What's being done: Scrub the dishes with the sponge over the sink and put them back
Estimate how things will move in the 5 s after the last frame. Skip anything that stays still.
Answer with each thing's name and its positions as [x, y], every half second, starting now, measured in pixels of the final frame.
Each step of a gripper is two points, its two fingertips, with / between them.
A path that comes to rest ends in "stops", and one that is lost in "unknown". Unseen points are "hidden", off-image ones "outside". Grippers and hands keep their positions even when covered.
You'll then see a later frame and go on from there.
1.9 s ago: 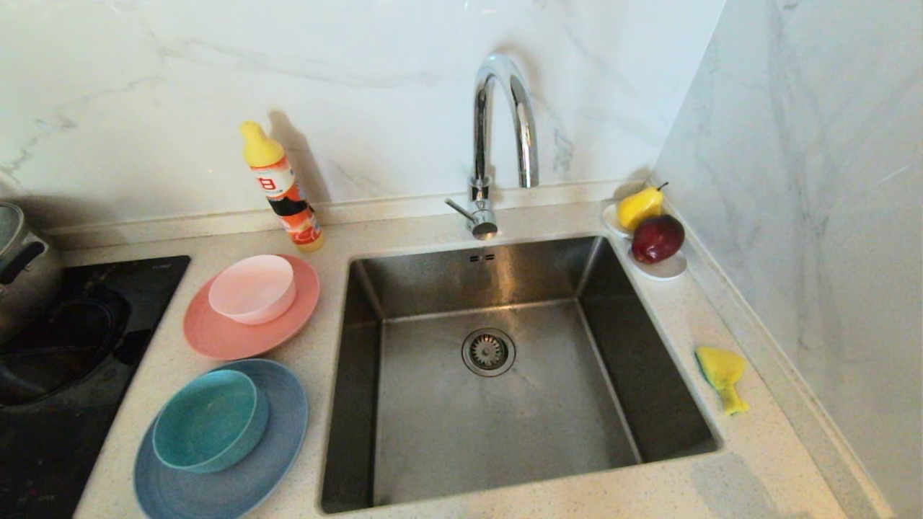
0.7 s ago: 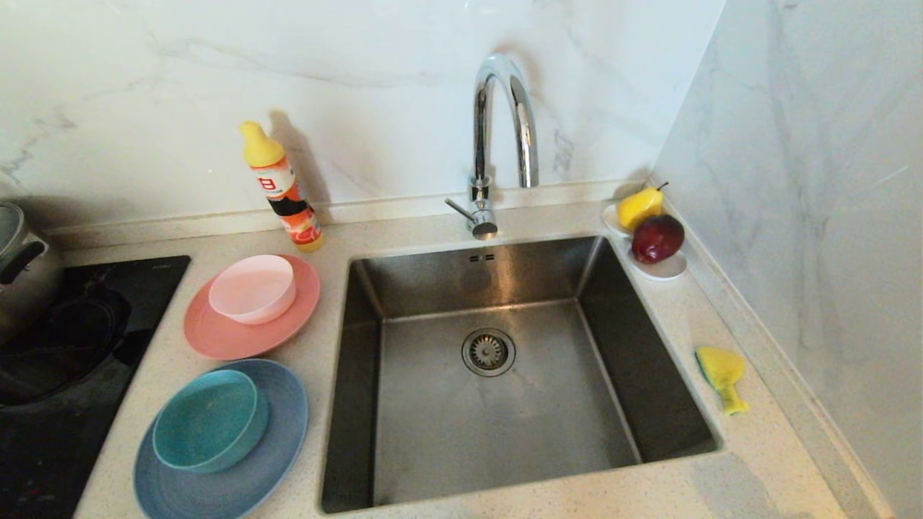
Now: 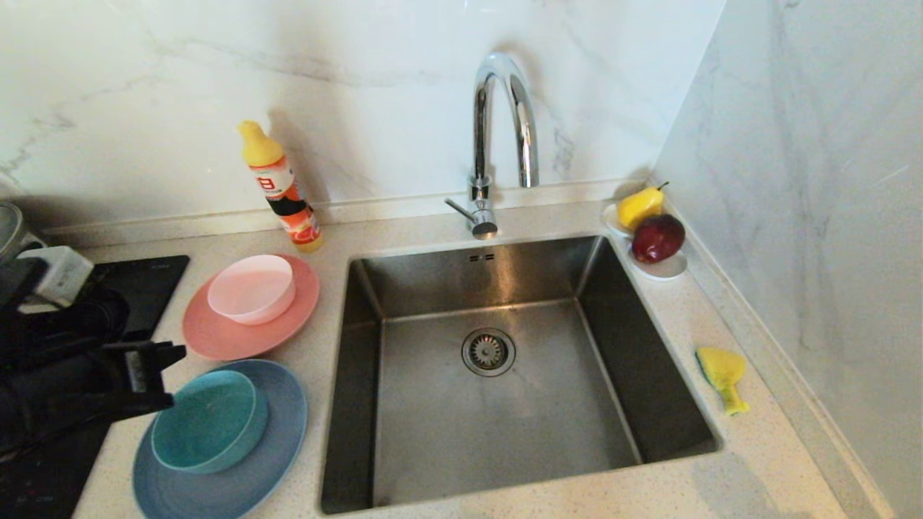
robot's left gripper: [169, 348]/[178, 347] [209, 312]/[260, 306] [217, 281]/[280, 272] [225, 263]/[291, 254] [236, 255]/[301, 247] [246, 248]/[309, 240] [252, 238]/[313, 231] [259, 237]/[319, 230] [266, 233]/[324, 227] [271, 231]/[328, 225] [271, 224]/[328, 217]

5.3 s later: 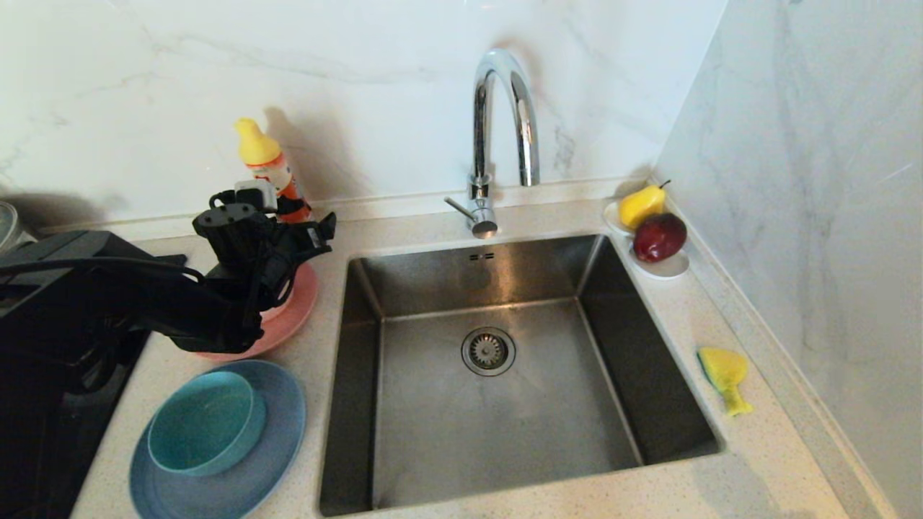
dish soap bottle with yellow cap: [281, 187] [281, 187] [281, 187] [281, 187] [282, 187] [283, 186] [280, 181] [256, 151] [232, 96] [253, 50] [312, 27]
robot's left gripper: [272, 221]/[328, 215] [273, 218]/[329, 212] [275, 215]/[330, 208] [277, 215]/[332, 208] [276, 210]/[331, 204] [285, 210]/[313, 206] [282, 205]/[309, 201] [263, 183]/[293, 179] [226, 131]/[264, 125] [231, 92]/[283, 97] [300, 61]/[357, 77]

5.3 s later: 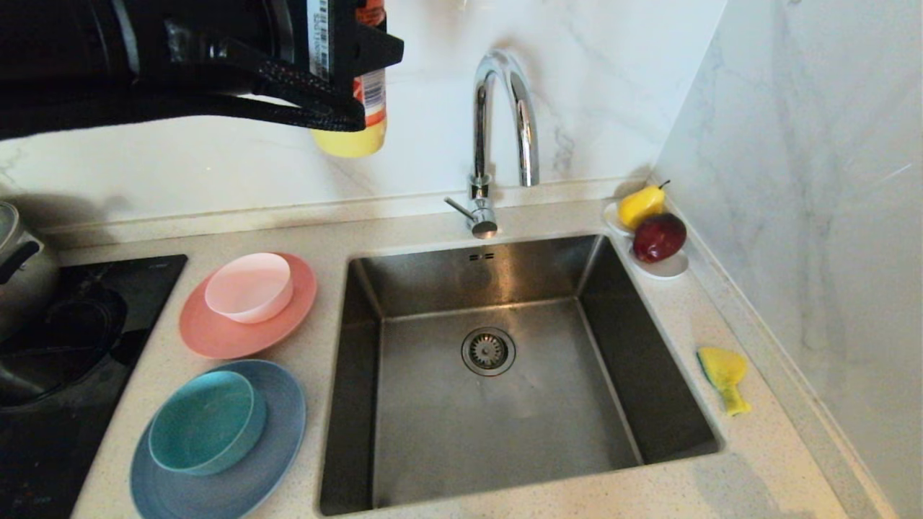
dish soap bottle with yellow cap: [343, 14] [433, 10] [620, 50] hidden [757, 277] [730, 327] [703, 378] [679, 420] [671, 428] [664, 435] [655, 434]
robot's left gripper: [330, 23]/[391, 42] outside/[492, 15] [578, 5]/[666, 44] [670, 157]/[743, 205] [690, 278]/[737, 325] [666, 348]/[693, 394] [643, 382]/[661, 426] [605, 388]/[613, 427] [606, 392]/[609, 429] [606, 404]/[609, 439] [601, 405]/[601, 439]

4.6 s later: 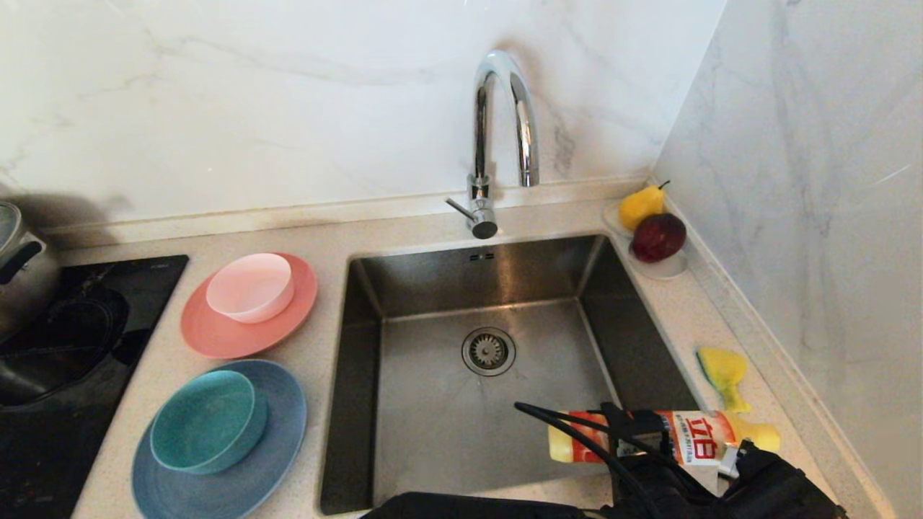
dish soap bottle with yellow cap: [663, 437] [654, 433] [649, 427] [646, 420] [650, 407] [649, 401] [652, 396] [653, 393] [653, 392] [651, 384] [647, 375]
robot's left gripper: [606, 405]/[608, 440] [600, 406]/[601, 440] [595, 398]/[597, 431] [595, 391]/[596, 424] [601, 375]/[599, 407] [599, 371]/[594, 403] [608, 360]/[604, 392] [609, 355]/[602, 386] [611, 356]/[603, 387] [611, 357]/[603, 387] [604, 344]/[599, 373]

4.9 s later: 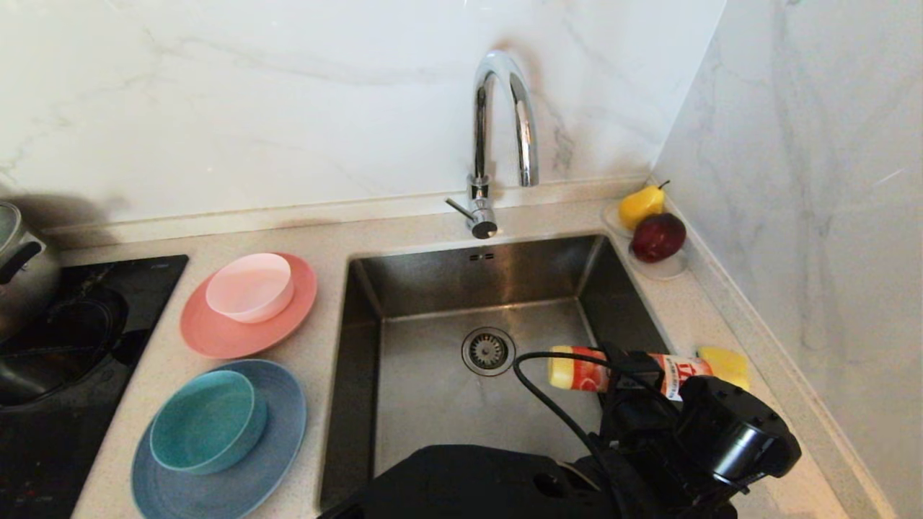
dish soap bottle with yellow cap: [648, 375] [642, 376] [647, 365] [656, 351] [699, 278] [744, 177] hidden hidden [375, 7] [264, 7] [208, 32]
robot's left gripper: [605, 344]/[600, 373] [601, 345]/[594, 374] [603, 344]/[595, 373] [607, 326]/[606, 355] [621, 274]/[635, 304] [645, 194]/[678, 225] [651, 122]/[698, 153] [580, 8]/[644, 36] outside outside [188, 57]/[237, 49]

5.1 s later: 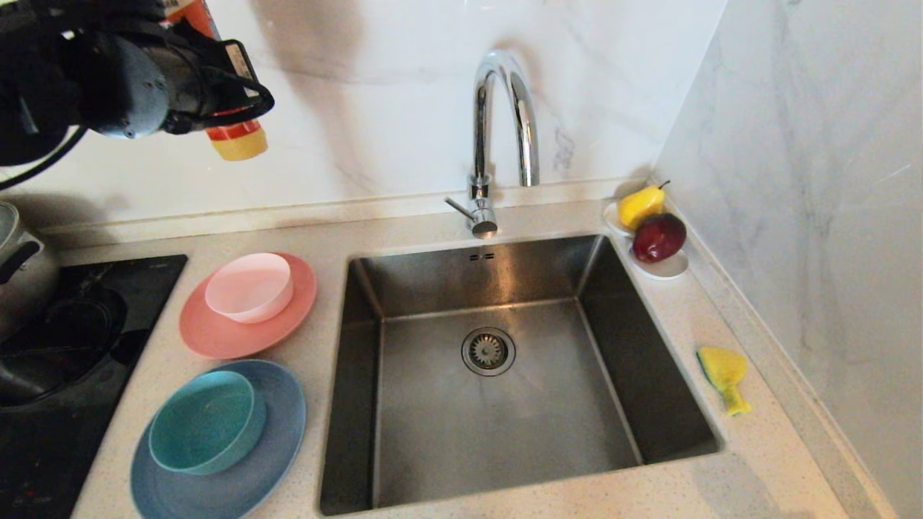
dish soap bottle with yellow cap: [198, 40] [245, 101] [287, 148] [297, 164] [306, 178] [308, 184] stops
robot's left gripper: [196, 91]/[242, 82] [247, 154]/[283, 143] [281, 185]/[311, 174] [296, 205]/[324, 194] [293, 205]/[320, 195] [295, 210]/[321, 199] [297, 214]/[323, 204] [288, 218]/[326, 202] [267, 197]/[318, 174] [202, 131]/[262, 104] outside

